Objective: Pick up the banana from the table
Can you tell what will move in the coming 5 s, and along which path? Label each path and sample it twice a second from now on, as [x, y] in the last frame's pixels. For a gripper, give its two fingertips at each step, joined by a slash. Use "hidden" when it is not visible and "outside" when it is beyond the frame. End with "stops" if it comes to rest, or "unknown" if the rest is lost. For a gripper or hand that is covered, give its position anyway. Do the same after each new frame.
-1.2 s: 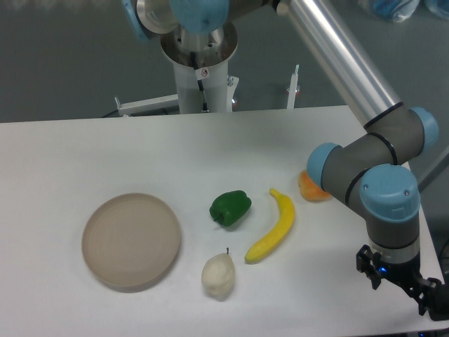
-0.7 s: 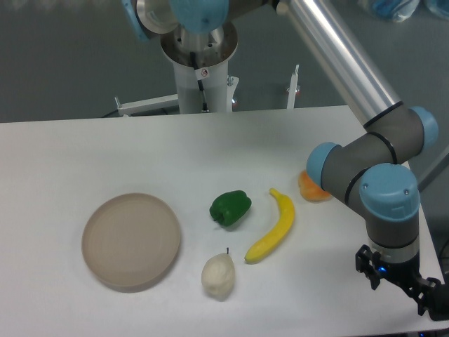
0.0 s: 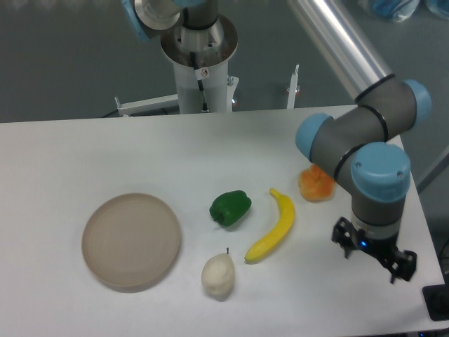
yellow banana: [275, 230] [275, 230] [275, 230] [275, 230] [275, 230] [275, 230] [276, 230] [290, 234] [308, 245] [318, 254] [325, 261]
gripper: [394, 278]/[351, 255] [348, 233]/[311, 211] [326, 226]/[290, 209] [310, 225]/[277, 208] [301, 235]/[268, 217] [297, 233]/[272, 220] [291, 231]/[278, 224] [302, 235]/[291, 229] [328, 249]/[316, 243] [346, 260]/[332, 254] [347, 266]/[334, 260]

